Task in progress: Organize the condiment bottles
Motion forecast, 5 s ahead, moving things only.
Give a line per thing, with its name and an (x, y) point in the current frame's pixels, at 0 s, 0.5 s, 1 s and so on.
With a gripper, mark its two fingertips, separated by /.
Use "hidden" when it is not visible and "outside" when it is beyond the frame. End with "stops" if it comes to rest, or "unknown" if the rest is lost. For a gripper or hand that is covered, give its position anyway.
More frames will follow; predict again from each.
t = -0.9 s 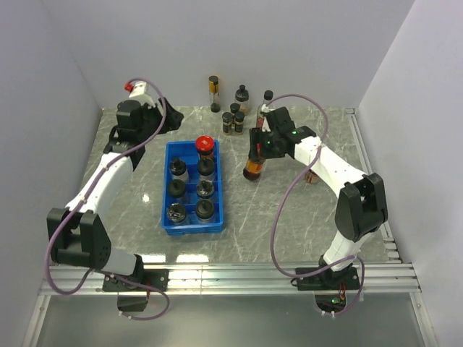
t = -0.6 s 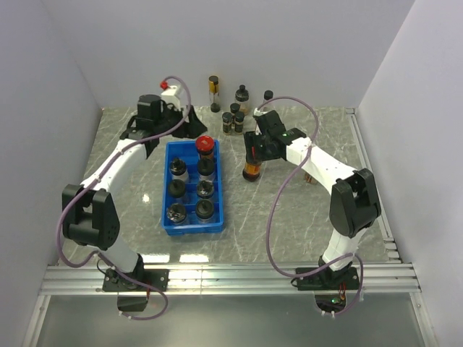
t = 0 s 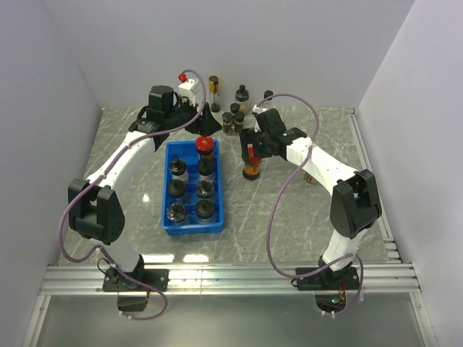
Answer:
red-lidded amber sauce jar: (252, 163) (252, 163) (252, 163) (252, 162) (254, 161) (256, 162) (257, 163) (257, 163) (257, 163) (233, 149) (199, 127)
robot's left gripper: (207, 122)/(222, 128) (230, 129)/(243, 139) (253, 149)/(264, 163) (252, 142)/(264, 157) (250, 143)/(262, 158) (251, 145)/(263, 160) (254, 146)/(266, 161) (255, 151)/(267, 165) (255, 154)/(265, 165) (225, 123)/(239, 131) (185, 102)/(202, 106)
robot's right gripper: (244, 156)/(265, 153) (286, 128)/(311, 135) (305, 124)/(330, 135) (307, 129)/(331, 140) (305, 129)/(329, 140) (303, 130)/(326, 141) (303, 130)/(326, 141) (304, 130)/(327, 141) (304, 130)/(327, 141) (303, 129)/(326, 140) (300, 130)/(323, 141)

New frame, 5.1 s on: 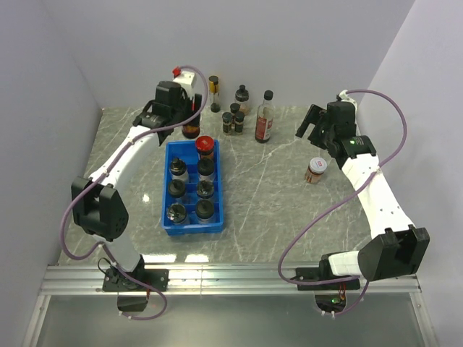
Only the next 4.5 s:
red-lidded amber sauce jar: (190, 121) (183, 137) (182, 145) (183, 149) (183, 149) (180, 150) stops
robot's left gripper: (181, 112)/(199, 116) (173, 131)/(191, 133) (171, 140)/(189, 141) (173, 148)/(189, 147) (173, 147)/(189, 146) (170, 149)/(188, 148) (165, 117)/(190, 114) (154, 102)/(181, 96) (145, 123)/(169, 116) (143, 124)/(167, 117)
robot's right gripper: (300, 130)/(323, 141) (297, 132)/(320, 143) (296, 131)/(318, 141) (294, 131)/(316, 142) (294, 131)/(316, 141) (294, 131)/(316, 142) (294, 129)/(316, 140) (290, 128)/(311, 137) (293, 147)/(314, 154) (296, 151)/(317, 158)

